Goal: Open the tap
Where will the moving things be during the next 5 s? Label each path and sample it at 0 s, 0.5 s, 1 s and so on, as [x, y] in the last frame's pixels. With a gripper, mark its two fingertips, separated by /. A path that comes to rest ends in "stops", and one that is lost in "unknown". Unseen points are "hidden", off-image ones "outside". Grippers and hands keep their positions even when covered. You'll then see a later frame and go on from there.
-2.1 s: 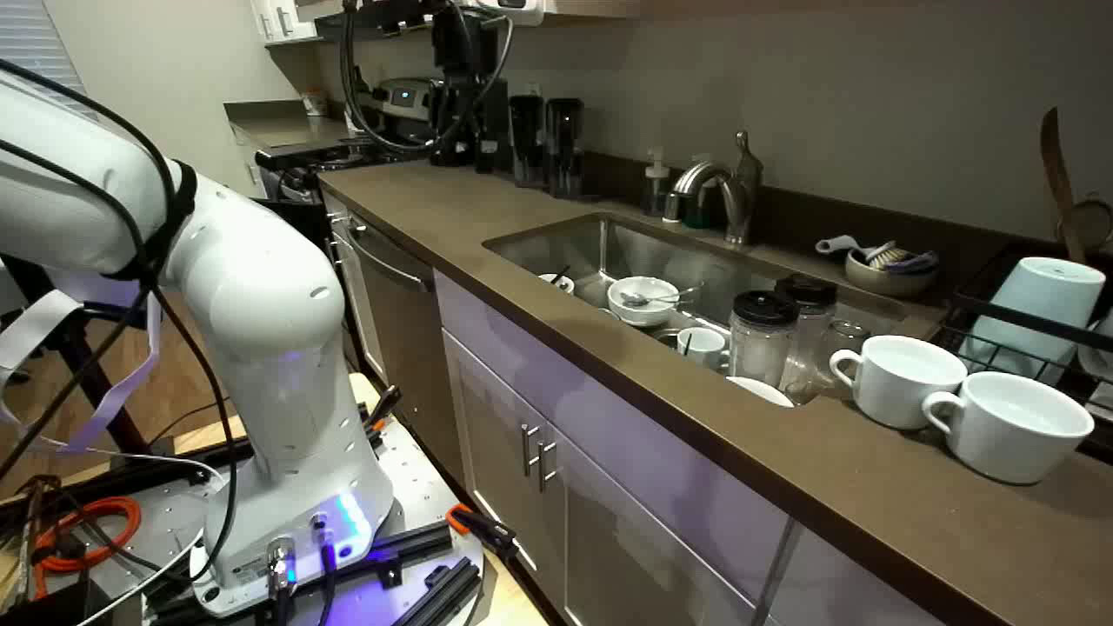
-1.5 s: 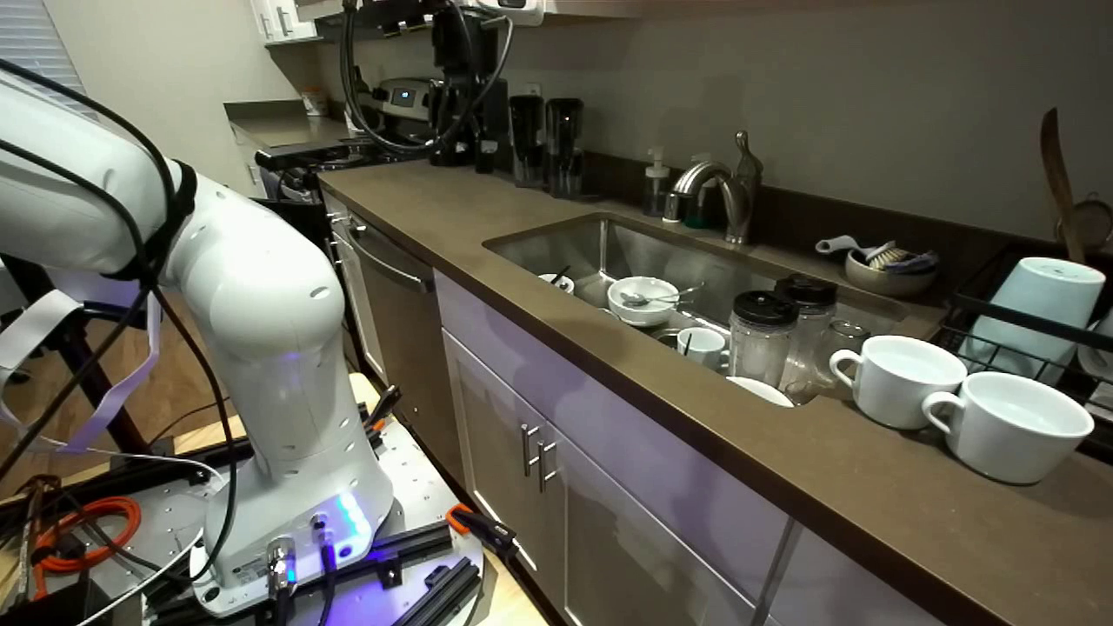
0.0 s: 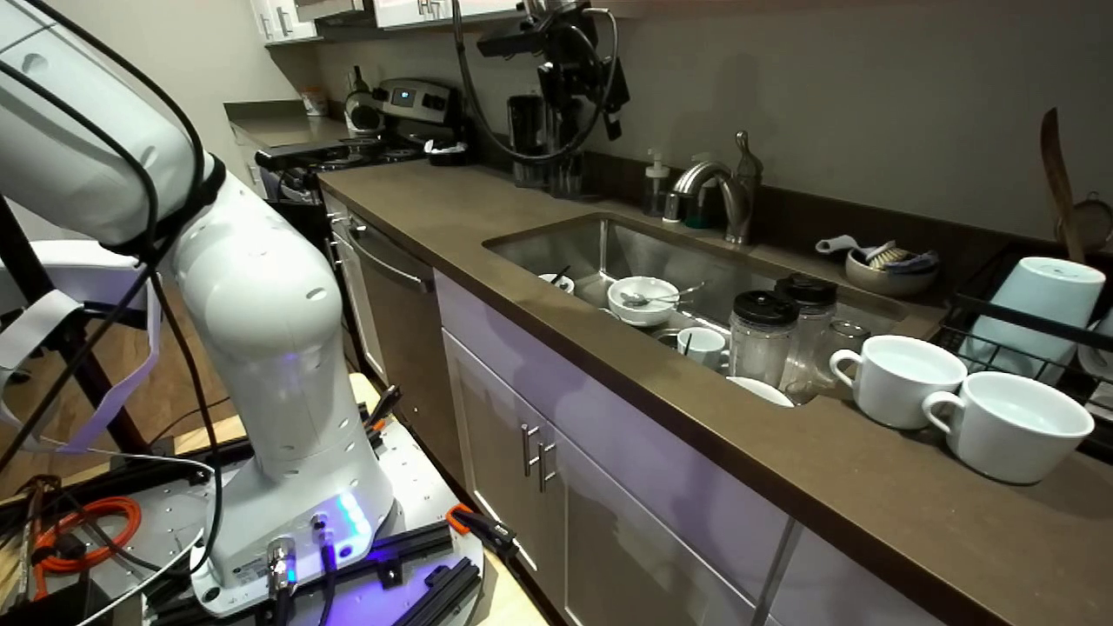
gripper: [615, 138]/[576, 135] [628, 127]/[589, 125] [657, 118]/[629, 116] [680, 132]/[672, 132] [676, 128]/[674, 128] [676, 135]/[675, 135] [675, 148]/[672, 148] [689, 138]/[688, 138] [711, 134]/[710, 134] [728, 145]/[727, 145] [731, 147]/[730, 147]

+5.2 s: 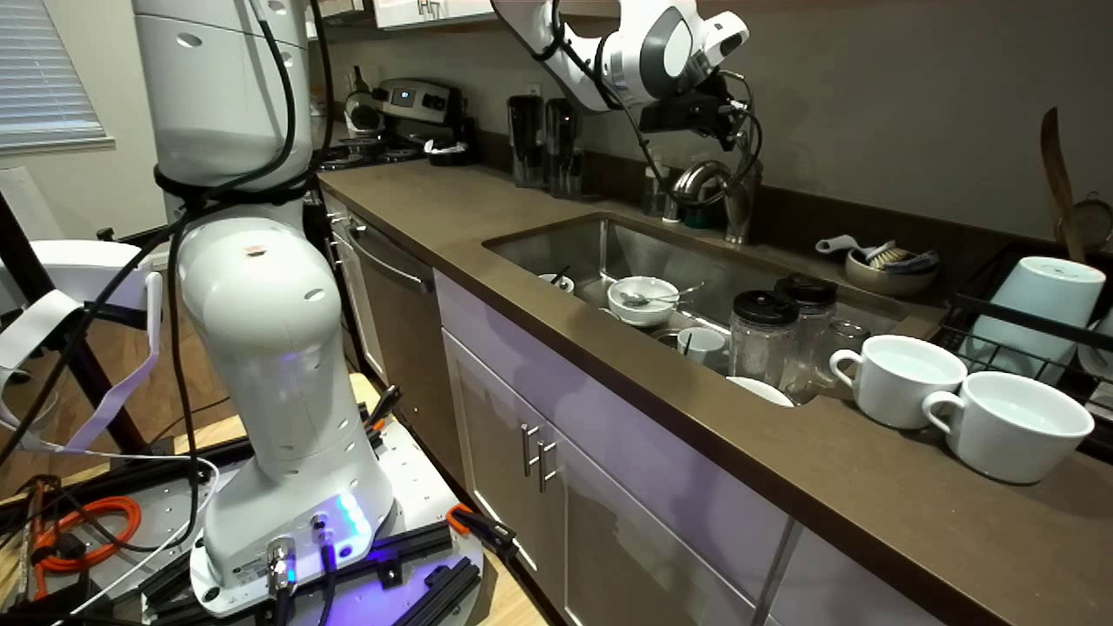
gripper: [731, 147]/[730, 147] [731, 136]/[730, 136] [731, 140]/[730, 140] [731, 149]/[729, 149] [740, 145]/[739, 145] [741, 147]/[740, 147] [744, 145]/[743, 145] [746, 141]/[745, 141] [748, 133]/[747, 134] [750, 126]/[748, 126] [753, 134]/[752, 134]

